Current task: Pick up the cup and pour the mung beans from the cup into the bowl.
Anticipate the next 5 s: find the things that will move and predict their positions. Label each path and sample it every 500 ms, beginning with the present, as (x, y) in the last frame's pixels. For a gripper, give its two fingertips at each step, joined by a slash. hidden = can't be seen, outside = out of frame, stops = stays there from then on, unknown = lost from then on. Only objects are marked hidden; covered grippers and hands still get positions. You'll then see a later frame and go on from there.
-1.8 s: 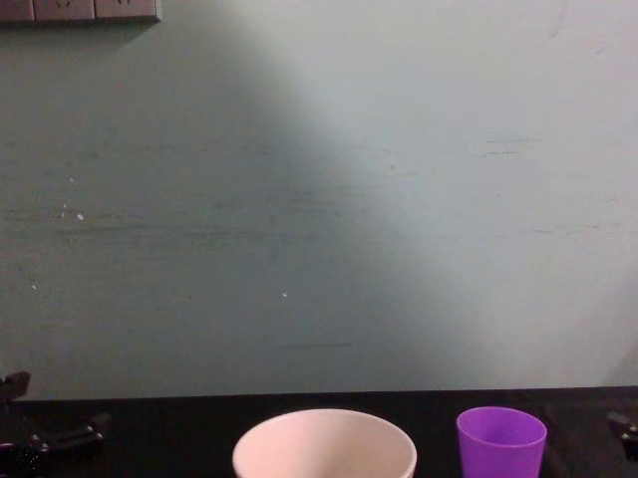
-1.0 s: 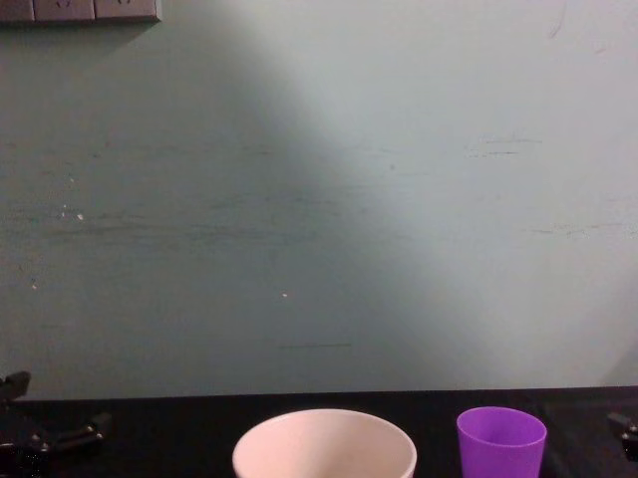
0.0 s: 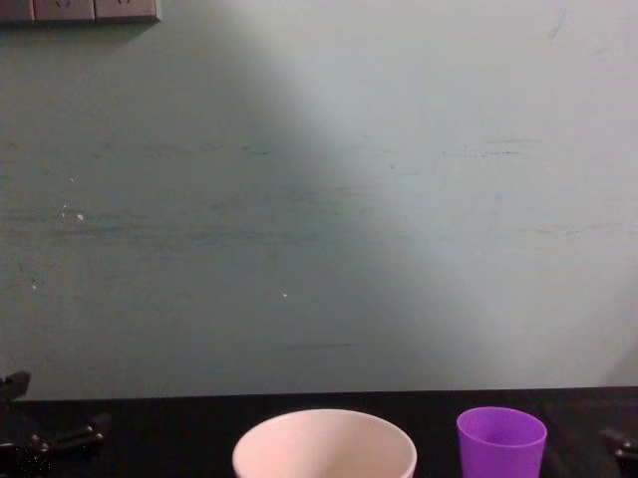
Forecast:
purple plastic cup: (500, 463) (500, 463) (500, 463) (500, 463) (500, 463) (497, 462) (492, 461) (491, 460) (495, 415) (501, 371) (503, 354)
robot's right gripper: (610, 440)/outside (571, 473)/outside outside/(568, 434) (472, 467)/(540, 424) (461, 464)/(529, 427) (447, 455)/(513, 424) (439, 452)/(505, 424) (442, 442)/(495, 418) (443, 394)/(495, 371) (450, 329)/(503, 306) (450, 328)/(504, 305)

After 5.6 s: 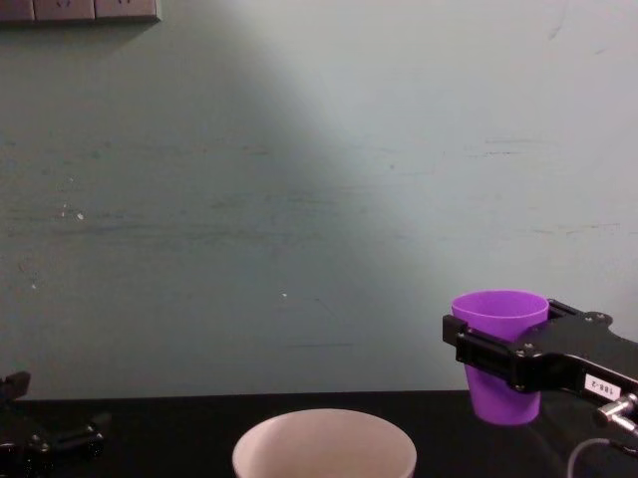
purple plastic cup: (501, 356) (501, 356) (501, 356) (501, 356) (501, 356) (501, 356) (501, 356) (501, 356) (494, 352) (471, 356) (443, 362)
robot's right gripper: (449, 329)/(502, 306) (448, 329)/(502, 306) (448, 329)/(502, 306) (448, 329)/(502, 306) (448, 329)/(502, 306) (448, 329)/(502, 306) (448, 329)/(502, 306) (448, 329)/(502, 306) (445, 327)/(498, 304) (410, 335)/(460, 299) (376, 366)/(417, 313)

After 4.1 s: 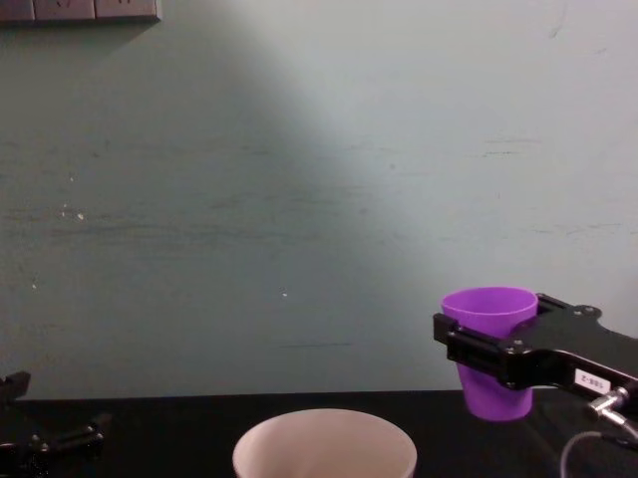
purple plastic cup: (492, 352) (465, 357) (438, 363) (422, 366) hidden hidden hidden (377, 374) (374, 377) (371, 381) (369, 382)
robot's right gripper: (439, 327)/(492, 302) (401, 340)/(449, 300) (373, 371)/(412, 316) (367, 391)/(395, 324) (356, 396)/(374, 322) (356, 411)/(360, 334) (352, 415)/(346, 339) (352, 415)/(339, 341) (350, 416)/(333, 343) (349, 419)/(329, 348) (347, 420)/(326, 349)

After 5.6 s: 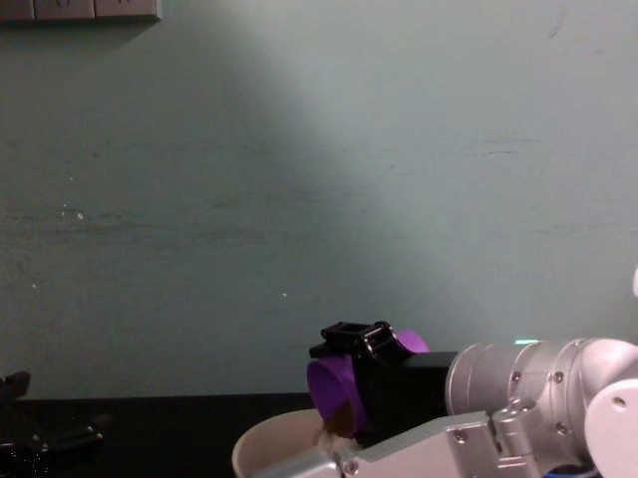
purple plastic cup: (366, 383) (365, 383) (363, 382) (361, 383) (358, 377) (381, 359) (424, 337) (466, 315) (485, 337) (487, 386) (491, 429)
mung beans: (338, 425) (325, 445) hidden hidden hidden hidden hidden hidden hidden hidden hidden
robot's right gripper: (346, 420)/(321, 351) (348, 422)/(317, 357) (348, 419)/(313, 356) (351, 422)/(311, 364) (351, 415)/(304, 364) (350, 407)/(298, 362) (349, 372)/(322, 305) (401, 303)/(443, 243) (450, 304)/(506, 285) (449, 359)/(498, 352) (448, 401)/(493, 387)

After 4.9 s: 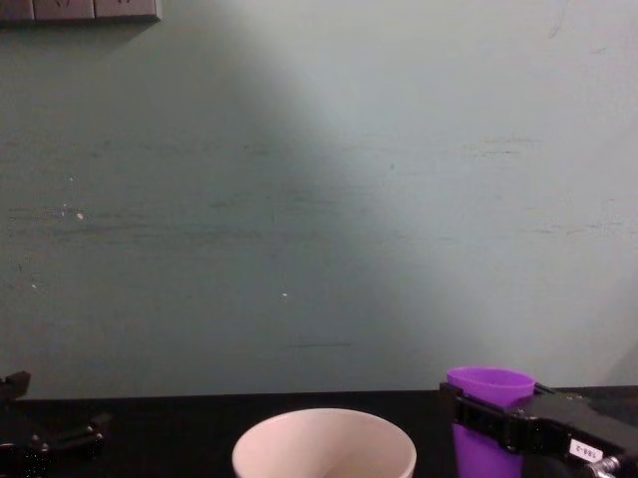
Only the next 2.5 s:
purple plastic cup: (489, 426) (495, 438) (500, 455) stops
robot's right gripper: (443, 395)/(489, 384) (451, 414)/(495, 395) (443, 414)/(502, 389) (464, 363)/(525, 347) (538, 303)/(607, 293) (568, 386)/(635, 373)

